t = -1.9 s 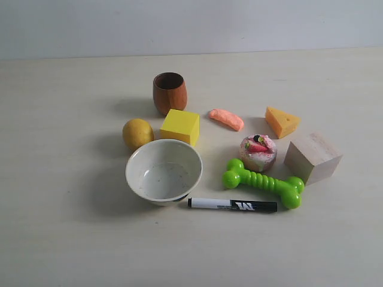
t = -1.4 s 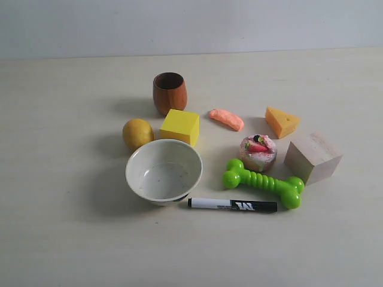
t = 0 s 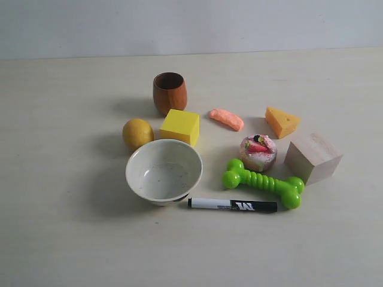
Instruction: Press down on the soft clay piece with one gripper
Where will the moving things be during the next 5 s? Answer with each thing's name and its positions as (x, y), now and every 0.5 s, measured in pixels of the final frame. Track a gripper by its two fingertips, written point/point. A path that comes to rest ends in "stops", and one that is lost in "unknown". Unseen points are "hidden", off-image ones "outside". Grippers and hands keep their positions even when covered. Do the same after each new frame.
robot's right gripper: outside outside outside (247, 52)/(248, 52) (234, 94)/(234, 94) (232, 103)/(232, 103) (230, 108)/(230, 108) (227, 112)/(227, 112) (225, 119)/(225, 119) (225, 125)/(225, 125) (225, 128)/(225, 128)

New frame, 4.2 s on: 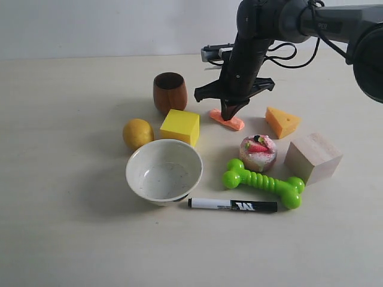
robot's right gripper: (225, 121)/(225, 121) (225, 126)/(225, 126) (225, 127)/(225, 127) (224, 130)/(225, 130) (224, 130)/(225, 130) (225, 130)/(225, 130) (225, 126)/(225, 126) (225, 121)/(225, 121) (225, 118)/(226, 118) (227, 106)/(227, 106) (239, 96)/(239, 96)

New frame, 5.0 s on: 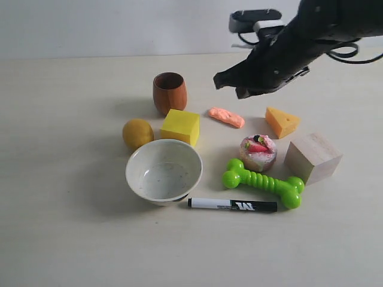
robot's right gripper: (239, 96)/(239, 96) outside outside outside outside outside outside outside stops

